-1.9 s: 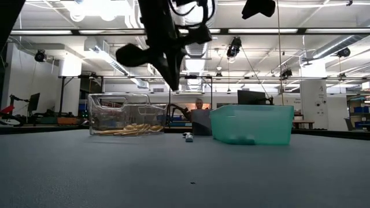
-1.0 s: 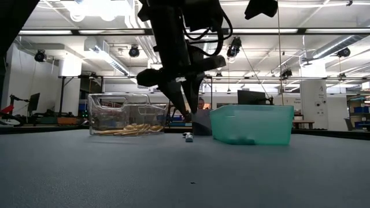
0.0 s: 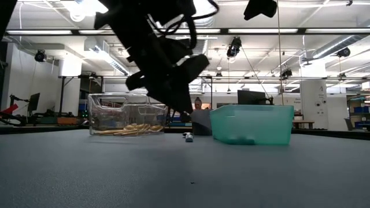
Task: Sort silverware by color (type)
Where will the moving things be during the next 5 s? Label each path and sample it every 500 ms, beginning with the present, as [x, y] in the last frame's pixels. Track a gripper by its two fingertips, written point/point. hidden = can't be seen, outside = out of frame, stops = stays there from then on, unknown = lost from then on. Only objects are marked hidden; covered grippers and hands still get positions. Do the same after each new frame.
blue-handled metal utensil: [188, 137] [188, 137] [188, 137] [188, 137] [190, 137] [192, 137] [191, 138] [187, 138] [186, 137] [182, 131] [174, 107]
robot's left gripper: [185, 108]/[192, 108] [185, 109]/[190, 108] [189, 113]/[201, 111] [188, 120]/[201, 118] [183, 126]/[196, 127] [184, 131]/[197, 130] [189, 134]/[203, 133] [182, 141]/[194, 141] [180, 144]/[183, 144] [175, 139]/[178, 139] [174, 101]/[177, 101]
robot's right gripper: [245, 16]/[245, 20] [234, 15]/[234, 18] [234, 22]/[235, 25] [235, 22]/[235, 25] [235, 23]/[235, 25] [236, 24]/[236, 27] [236, 24]/[236, 27] [238, 25]/[237, 28] [238, 25]/[237, 28] [240, 26]/[239, 29] [244, 18]/[244, 20]

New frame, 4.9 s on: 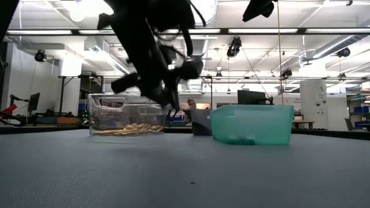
robot's left gripper: [173, 111]/[176, 110] [174, 44]/[177, 43] outside outside outside outside outside outside outside outside outside
robot's right gripper: [243, 19]/[243, 22] outside/[246, 3] outside outside outside outside outside outside outside outside outside

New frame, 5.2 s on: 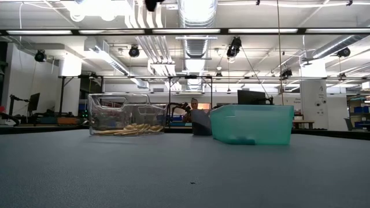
blue-handled metal utensil: hidden [214, 35] [239, 67] [257, 86] [263, 101] [261, 110] [260, 118] [257, 130] [254, 138] stops
robot's left gripper: outside [152, 7]/outside [146, 12]/[155, 4] [136, 16]/[146, 12] [130, 18]/[141, 16] [129, 21]/[140, 18] [129, 21]/[140, 18] [129, 21]/[140, 18] [129, 21]/[140, 18] [134, 22]/[144, 16] [150, 9]/outside
robot's right gripper: outside [207, 31]/[207, 32] [234, 76]/[234, 76] [251, 92]/[252, 92] [260, 107]/[262, 108] [258, 112]/[259, 112] [258, 115]/[260, 115] [256, 115]/[260, 115] [253, 115]/[260, 115] [231, 89]/[235, 91] [205, 41]/[206, 43]

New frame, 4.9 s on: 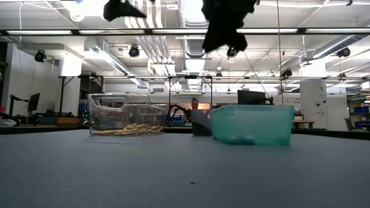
robot's left gripper: [145, 19]/[153, 6] outside [138, 1]/outside outside [104, 12]/outside [89, 20]/[88, 1] [87, 15]/outside [95, 40]/[90, 23] [96, 50]/[94, 38] [97, 53]/[95, 42] [97, 54]/[95, 43]
robot's right gripper: [204, 53]/[206, 55] [232, 14]/[232, 15] [263, 17]/[263, 19] [269, 18]/[268, 19] [271, 13]/[271, 15] [299, 19]/[298, 20] [301, 11]/[300, 12] [288, 27]/[288, 28] [281, 56]/[281, 57] [281, 60]/[281, 61] [280, 60]/[281, 61]

